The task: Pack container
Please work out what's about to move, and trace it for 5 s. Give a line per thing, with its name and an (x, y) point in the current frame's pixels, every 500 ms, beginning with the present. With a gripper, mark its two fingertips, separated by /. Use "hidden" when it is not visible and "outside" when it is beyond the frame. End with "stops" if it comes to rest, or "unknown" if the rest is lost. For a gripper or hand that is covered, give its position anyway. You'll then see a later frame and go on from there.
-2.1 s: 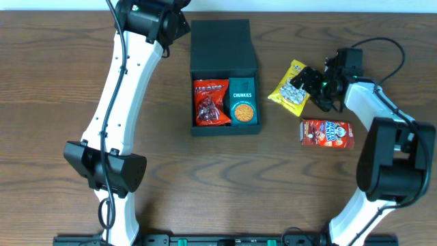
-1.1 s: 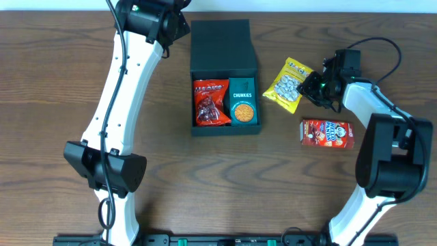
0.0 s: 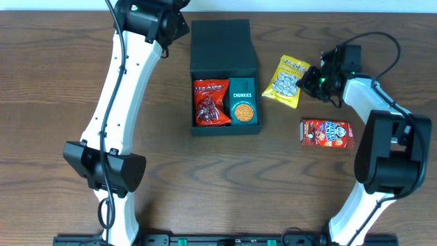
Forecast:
yellow Hacks candy bag: (286, 81) (280, 66) (270, 54) (244, 72) (228, 89) (215, 102) (214, 103) stops
robot's left gripper: (133, 40)/(167, 24) (105, 43)/(137, 24) (102, 43)/(134, 24) (90, 47)/(121, 27) stops
robot's right gripper: (299, 81)/(299, 81) (295, 56)/(295, 56) (276, 49)/(276, 49) (233, 78)/(233, 78) (222, 86)/(222, 86) (223, 95)/(223, 95) (224, 101)/(224, 101) (221, 98)/(224, 99) (225, 83)/(229, 83) (224, 100)/(224, 100) (217, 105)/(217, 105)

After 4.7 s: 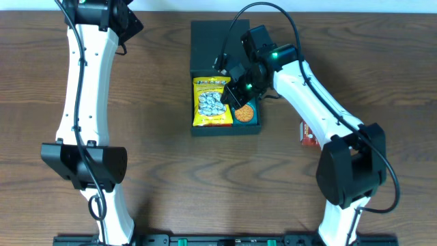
robot's left gripper: (91, 48)/(122, 28) (91, 48)/(122, 28) (91, 48)/(122, 28) (91, 47)/(122, 27) (91, 47)/(122, 26) (91, 47)/(122, 26) (91, 47)/(122, 26) (91, 47)/(122, 26) (91, 47)/(122, 26) (97, 40)/(130, 22) (137, 29)/(173, 21)
robot's right gripper: (222, 101)/(222, 101) (213, 108)/(213, 108) (209, 108)/(209, 108) (211, 108)/(211, 108) (212, 114)/(212, 114) (209, 114)/(209, 114) (206, 111)/(206, 111) (204, 106)/(204, 106) (254, 67)/(254, 67) (291, 56)/(309, 66) (324, 68)/(350, 83)

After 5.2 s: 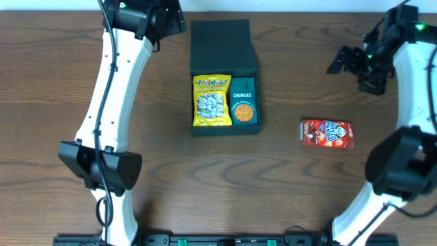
red Hello Panda box: (327, 133) (327, 133) (327, 133) (327, 133) (327, 133) (327, 133) (326, 131) (325, 125) (325, 117) (310, 92) (274, 70)
robot's left gripper: (135, 28)/(171, 19) (131, 21)/(167, 12) (72, 24)/(105, 6) (48, 30)/(79, 8) (50, 30)/(81, 8) (50, 30)/(81, 8) (50, 29)/(81, 7) (50, 29)/(81, 7) (50, 28)/(80, 7) (49, 25)/(79, 3) (48, 25)/(79, 3)
robot's right gripper: (330, 70)/(358, 87) (338, 52)/(364, 76) (315, 84)/(330, 116) (313, 111)/(322, 141) (317, 116)/(328, 145) (315, 119)/(327, 147) (314, 115)/(326, 143) (313, 119)/(325, 141) (312, 120)/(324, 140) (302, 81)/(318, 98) (251, 72)/(273, 81)

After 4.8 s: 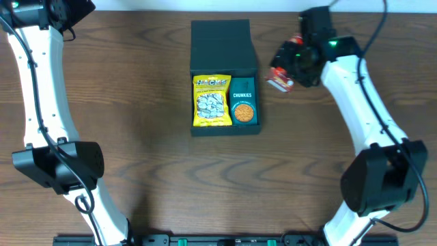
red Hello Panda box: (290, 64) (251, 79) (247, 92) (244, 101) stops
robot's left gripper: (48, 25)/(79, 3) (48, 25)/(79, 3) (49, 26)/(80, 4) (49, 26)/(80, 5) (49, 26)/(80, 5) (49, 26)/(80, 5) (49, 26)/(80, 5) (113, 35)/(124, 28) (164, 48)/(165, 48) (179, 61)/(180, 61) (186, 67)/(187, 67)
robot's right gripper: (271, 62)/(292, 75) (237, 84)/(261, 90) (231, 98)/(255, 101) (227, 102)/(258, 103) (242, 73)/(251, 73) (254, 79)/(254, 79) (267, 64)/(267, 64) (289, 50)/(289, 50) (283, 42)/(283, 42) (271, 61)/(271, 61) (262, 60)/(262, 60)

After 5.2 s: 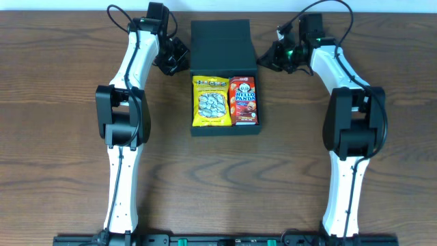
dark green box with hinged lid: (225, 78) (225, 78) (225, 77) (224, 75) (223, 68) (222, 66) (222, 66) (223, 65) (223, 65) (225, 84) (226, 103)
robot's left gripper: (187, 67)/(188, 67) (189, 66)/(189, 66) (189, 66)/(189, 65) (180, 62)/(181, 61) (183, 52)/(184, 52) (190, 43)/(190, 42) (194, 38)/(194, 38) (200, 38)/(201, 38) (205, 38)/(205, 38) (206, 38)/(207, 38) (204, 42)/(205, 42)
robot's right gripper: (258, 61)/(258, 61) (257, 66)/(257, 66) (252, 62)/(252, 62) (253, 61)/(253, 61) (252, 56)/(252, 56) (252, 56)/(252, 56) (253, 50)/(253, 50) (252, 46)/(252, 46) (252, 47)/(252, 47) (252, 48)/(252, 48) (254, 44)/(254, 44)

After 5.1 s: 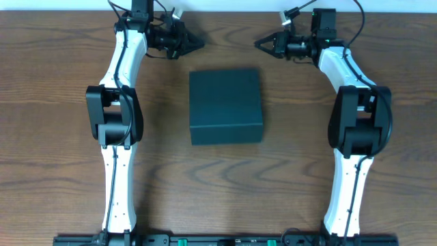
robot's left gripper: (203, 45)/(203, 45) (189, 21)/(190, 21) (215, 45)/(216, 45) (221, 78)/(222, 78) (219, 83)/(219, 83) (205, 101)/(205, 101) (214, 93)/(215, 93) (230, 103)/(230, 103) (232, 106)/(233, 106) stops
robot's right gripper: (258, 43)/(258, 43) (294, 38)/(294, 38) (308, 38)/(308, 38) (327, 41)/(327, 41) (352, 56)/(352, 56) (327, 84)/(327, 84) (286, 130)/(286, 130) (267, 151)/(267, 151) (257, 147)/(257, 147) (240, 140)/(240, 140) (238, 137)/(238, 137)

